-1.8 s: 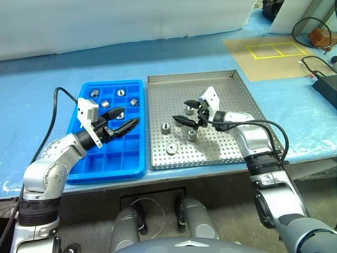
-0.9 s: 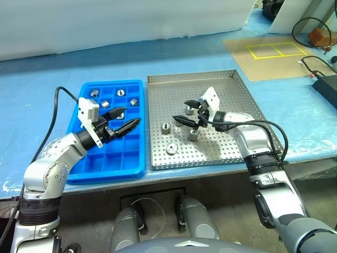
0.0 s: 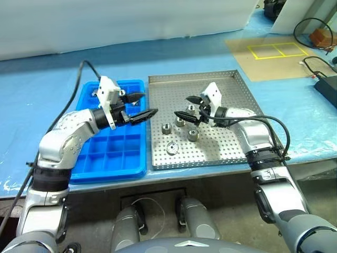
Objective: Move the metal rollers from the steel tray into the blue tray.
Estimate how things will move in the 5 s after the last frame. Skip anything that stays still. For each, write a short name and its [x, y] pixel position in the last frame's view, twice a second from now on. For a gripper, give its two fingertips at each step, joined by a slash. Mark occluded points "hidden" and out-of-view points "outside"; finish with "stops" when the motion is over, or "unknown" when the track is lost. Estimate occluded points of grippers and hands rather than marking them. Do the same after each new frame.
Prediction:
metal roller: [166, 129] [162, 129] [151, 130] [141, 131] [136, 133] [134, 134] [133, 135] [130, 128] [112, 127] [87, 130] [75, 138]
metal roller: [180, 121] [175, 121] [165, 121] [155, 123] [149, 124] [147, 125] [146, 125] [153, 124] [161, 122] hidden hidden
metal roller: [172, 149] [168, 149] [159, 150] [151, 151] [147, 153] [145, 153] [144, 155] [151, 153] [156, 152] [166, 151] [175, 151]
metal roller: [193, 135] [189, 135] [178, 134] [168, 134] [163, 134] [161, 135] [160, 136] [168, 135] [175, 136] [186, 137] [195, 138]
metal roller: [191, 110] [185, 109] [173, 109] [162, 109] [156, 110] [154, 111] [153, 112] [161, 110] hidden [190, 110] hidden
metal roller: hidden [211, 119] [198, 116] [187, 115] [181, 115] [179, 115] [178, 115] [187, 115] hidden hidden hidden
left gripper: [146, 94]/[158, 110] [154, 106]/[158, 123] [152, 118]/[155, 134] [149, 126]/[149, 141] [145, 130]/[144, 142] [144, 132]/[141, 142] [143, 133]/[140, 144] [141, 124]/[138, 136] [120, 121]/[122, 132] [92, 119]/[101, 129] [78, 127]/[89, 135]
right gripper: [186, 98]/[174, 112] [205, 98]/[190, 111] [206, 101]/[191, 114] [206, 102]/[191, 115] [196, 108]/[184, 122] [180, 123]/[172, 142] [180, 123]/[172, 142] [178, 122]/[169, 140] [157, 117]/[152, 138] [143, 116]/[140, 139] [141, 117]/[140, 140]

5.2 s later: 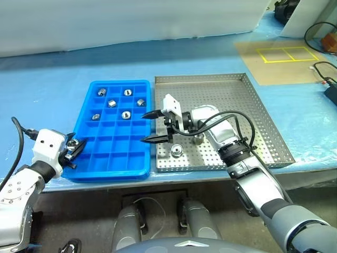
metal roller: [73, 144] [78, 143] [88, 142] [87, 145] [75, 155] [63, 164] [61, 166] [59, 169] hidden hidden hidden
metal roller: hidden hidden hidden hidden hidden [161, 121] [160, 123] [158, 122] [154, 107] [129, 116] [101, 128]
metal roller: [177, 151] [178, 151] [179, 151] [175, 151] [166, 151] [157, 151] [155, 148] [154, 145] [149, 145] [158, 145] [175, 144]
metal roller: [198, 139] [199, 139] [200, 139] [196, 138] [186, 136] [175, 134] [172, 132] [170, 130] [168, 129] [178, 130] [196, 133]
metal roller: hidden hidden hidden hidden hidden [170, 108] [167, 107] [166, 106] [162, 105] [173, 106] [194, 107]
metal roller: hidden hidden hidden hidden hidden [195, 115] [193, 114] [192, 112] [188, 110] hidden hidden
left gripper: [75, 133]/[86, 140] [81, 126]/[94, 133] [94, 106]/[112, 118] [123, 100]/[136, 116] [144, 107]/[152, 123] [165, 113]/[168, 130] [163, 117]/[165, 130] [160, 117]/[163, 128] [156, 102]/[161, 113] [129, 112]/[137, 122] [98, 123]/[110, 131]
right gripper: [141, 117]/[140, 140] [144, 116]/[143, 140] [146, 115]/[145, 138] [161, 113]/[158, 134] [181, 117]/[174, 137] [201, 122]/[191, 140] [201, 122]/[191, 140] [200, 122]/[190, 141] [196, 122]/[187, 141] [186, 120]/[179, 140] [171, 118]/[167, 139]

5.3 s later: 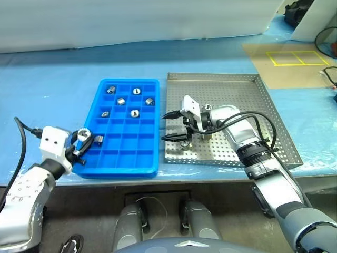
metal roller: [84, 134] [97, 117] [107, 119] [111, 123] [113, 128] hidden hidden hidden hidden hidden hidden
metal roller: [185, 144] [184, 144] [184, 144] [184, 144] [184, 144] [173, 143] [157, 144] [153, 144] [153, 143] [150, 140] [149, 132]
metal roller: [206, 135] hidden hidden hidden [205, 135] [191, 130] [176, 128] [171, 128] [169, 128] stops
metal roller: [207, 109] [207, 108] [206, 108] hidden hidden [189, 105] [172, 104] [166, 104] [164, 104] stops
metal roller: hidden hidden hidden hidden hidden [213, 115] [197, 111] [192, 110] [190, 110] stops
left gripper: [80, 130]/[94, 137] [93, 113]/[106, 118] [103, 112]/[115, 120] [115, 104]/[127, 115] [128, 93]/[141, 107] [163, 106]/[169, 120] [165, 124]/[165, 140] [161, 130]/[157, 148] [159, 134]/[155, 151] [158, 137]/[155, 149] [156, 129]/[155, 140]
right gripper: [162, 117]/[161, 138] [167, 119]/[164, 139] [168, 119]/[165, 139] [171, 117]/[168, 137] [175, 115]/[171, 135] [197, 120]/[189, 139] [202, 124]/[193, 142] [202, 124]/[192, 142] [201, 123]/[191, 141] [200, 123]/[190, 141] [195, 123]/[186, 141]

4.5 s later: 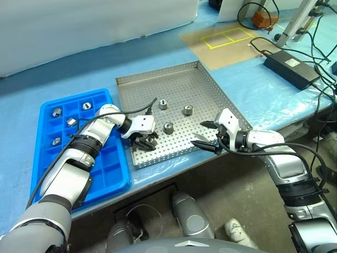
metal roller: hidden hidden [61, 167] [79, 154] [97, 141] hidden hidden hidden hidden hidden hidden
metal roller: hidden hidden [78, 148] [96, 138] [114, 128] hidden hidden hidden hidden hidden hidden
metal roller: [150, 140] [149, 132] [119, 127] [111, 138] [104, 149] [104, 154] [106, 159] [105, 163] [98, 168] [91, 173] [88, 176]
metal roller: [168, 128] [167, 128] [173, 128] [189, 131] [205, 134] [207, 135] [207, 135] [204, 134] [196, 132] [188, 130] [184, 129]
metal roller: [163, 104] [162, 104] [168, 104] [187, 106] [206, 108] hidden hidden [204, 109] [195, 107] [186, 106] [182, 105]
left gripper: [158, 137]/[155, 149] [156, 129]/[155, 140] [126, 121]/[127, 133] [115, 131]/[121, 142] [103, 141]/[114, 151] [111, 137]/[124, 149] [127, 126]/[140, 142] [136, 120]/[150, 137] [139, 122]/[150, 140] [141, 124]/[151, 142] [141, 125]/[151, 143]
right gripper: [200, 123]/[190, 141] [195, 123]/[186, 141] [176, 117]/[171, 137] [170, 119]/[167, 139] [164, 121]/[163, 142] [169, 118]/[168, 138] [180, 111]/[176, 130] [193, 110]/[187, 128] [191, 115]/[184, 133] [189, 121]/[181, 139] [184, 124]/[179, 137]

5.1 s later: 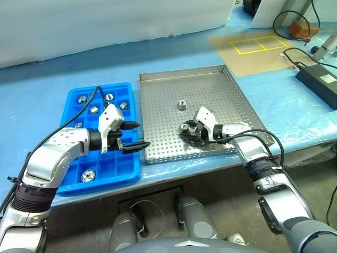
metal roller: hidden hidden hidden [92, 139] [92, 139] [92, 139] hidden hidden hidden hidden [77, 148]
metal roller: hidden hidden [95, 136] [107, 129] [112, 127] [111, 127] hidden hidden hidden hidden [97, 133]
metal roller: [88, 176] [87, 177] [91, 173] [101, 165] [104, 162] [104, 162] [100, 164] [97, 167] [93, 170] stops
metal roller: [184, 129] [183, 126] [140, 121] [137, 122] [138, 122] [142, 126] [139, 127] [136, 128] [130, 129] [126, 128] [129, 129]
metal roller: [182, 105] [181, 105] [185, 105] [198, 107] [203, 108] hidden [197, 107] [193, 104] [188, 106] [181, 106] [152, 108]
metal roller: hidden hidden [211, 115] [224, 119] [229, 121] hidden hidden hidden hidden hidden [216, 115]
left gripper: [141, 124]/[151, 143] [133, 130]/[143, 149] [102, 120]/[118, 136] [98, 126]/[116, 141] [101, 128]/[119, 143] [108, 126]/[125, 141] [118, 123]/[134, 139] [125, 124]/[139, 140] [126, 124]/[139, 140] [123, 126]/[136, 142] [100, 127]/[116, 141]
right gripper: [183, 124]/[179, 135] [181, 121]/[177, 132] [138, 115]/[135, 128] [136, 117]/[133, 129] [138, 116]/[135, 129] [144, 92]/[137, 109] [175, 87]/[164, 95] [191, 96]/[183, 102] [189, 101]/[182, 107] [183, 102]/[176, 109] [152, 103]/[147, 113]

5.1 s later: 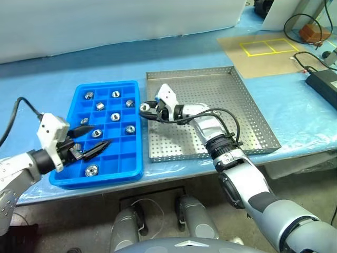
metal roller: [77, 148] [93, 138] [94, 137] [95, 137] hidden hidden hidden hidden hidden hidden hidden
metal roller: [97, 133] [113, 126] [113, 126] [115, 125] hidden hidden hidden hidden hidden [97, 133] [106, 129]
metal roller: [92, 171] [105, 161] [106, 161] [107, 160] [102, 163] [95, 168] [90, 172] [88, 173] [87, 174] [92, 170] [99, 165]
metal roller: [130, 129] [144, 125] [144, 125] [146, 125] [141, 127] [134, 128] [127, 130] [126, 130] [124, 130] hidden hidden
metal roller: [145, 108] [148, 132] [148, 145] [141, 149] [135, 161] [129, 164] [124, 166] [126, 164] [123, 164] [128, 163] [134, 161]
metal roller: [216, 115] [234, 122] [233, 122] [231, 123] [225, 121] [218, 118] [211, 116] [207, 114] [180, 111] [152, 117] [140, 129]
left gripper: [94, 126]/[112, 141] [83, 137]/[103, 151] [96, 140]/[113, 155] [96, 143]/[113, 158] [108, 137]/[123, 152] [121, 130]/[134, 144] [131, 125]/[143, 139] [129, 128]/[142, 142] [116, 128]/[130, 143] [98, 130]/[113, 146] [90, 135]/[108, 150]
right gripper: [144, 103]/[140, 113] [145, 126]/[145, 139] [144, 139]/[145, 153] [135, 143]/[137, 157] [160, 128]/[156, 144] [191, 112]/[181, 125] [217, 104]/[203, 113] [210, 110]/[201, 120] [180, 107]/[174, 117] [151, 110]/[147, 123] [136, 120]/[134, 134]

